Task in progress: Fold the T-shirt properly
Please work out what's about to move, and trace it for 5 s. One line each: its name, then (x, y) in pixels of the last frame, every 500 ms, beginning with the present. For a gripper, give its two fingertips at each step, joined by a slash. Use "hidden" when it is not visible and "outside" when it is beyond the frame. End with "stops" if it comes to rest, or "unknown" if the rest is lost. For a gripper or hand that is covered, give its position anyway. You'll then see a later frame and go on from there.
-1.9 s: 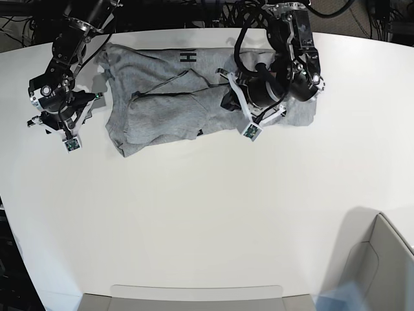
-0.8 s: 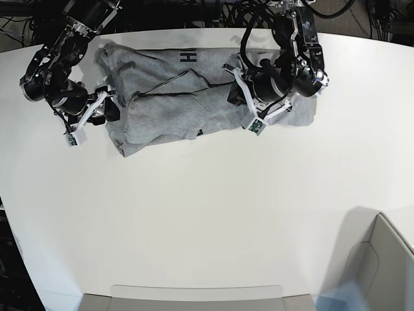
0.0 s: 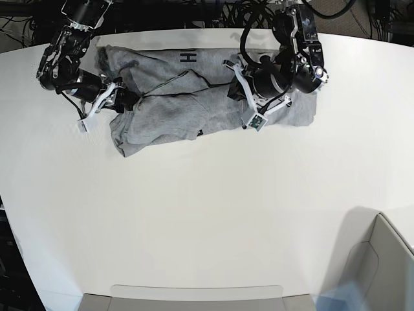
grey T-shirt with black lettering: (200, 95) (186, 101) (172, 108) (179, 111) (191, 113) (202, 110) (210, 108) (214, 109) (217, 108) (218, 105) (218, 102)
robot's left gripper: (231, 93)/(230, 93) (234, 88)/(234, 87) (235, 94)/(235, 94) (285, 90)/(285, 90) (320, 79)/(320, 79) (319, 79)/(319, 79) (319, 79)/(318, 79) (307, 73)/(307, 73) (309, 72)/(309, 72) (308, 74)/(308, 74) (309, 76)/(309, 76)
robot's right gripper: (138, 103)/(129, 103) (164, 103)/(158, 105) (132, 121)/(130, 121) (101, 148)/(99, 148) (173, 126)/(170, 127) (207, 112)/(204, 113) (248, 103)/(227, 110) (270, 96)/(251, 107) (256, 143)/(241, 148) (181, 101)/(181, 101) (233, 58)/(233, 59)

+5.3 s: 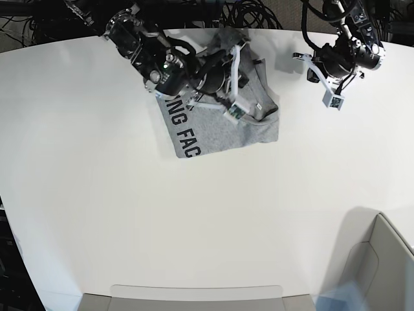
grey T-shirt with black lettering: (217, 100) (217, 100) (222, 102) (240, 109) (241, 119) (239, 120) (239, 120) (271, 141) (314, 151) stops
robot's left gripper: (309, 76)/(308, 75) (258, 92)/(258, 92) (245, 76)/(245, 76) (264, 120)/(264, 120) (248, 155)/(248, 155) (228, 135)/(228, 135) (210, 103)/(210, 103) (262, 109)/(262, 109) (317, 135)/(317, 135) (341, 104)/(340, 104) (343, 53)/(342, 53)
robot's right gripper: (242, 82)/(241, 83) (155, 137)/(155, 137) (157, 123)/(157, 123) (191, 90)/(191, 90) (200, 82)/(200, 82) (127, 108)/(127, 108) (127, 98)/(127, 98) (128, 94)/(128, 94) (141, 99)/(141, 99) (134, 84)/(134, 85) (138, 28)/(138, 28)

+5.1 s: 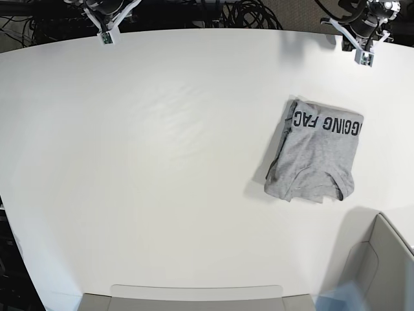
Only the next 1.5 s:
robot's left gripper: (342, 47)/(342, 47) outside outside outside
robot's right gripper: (138, 22)/(138, 22) outside outside outside

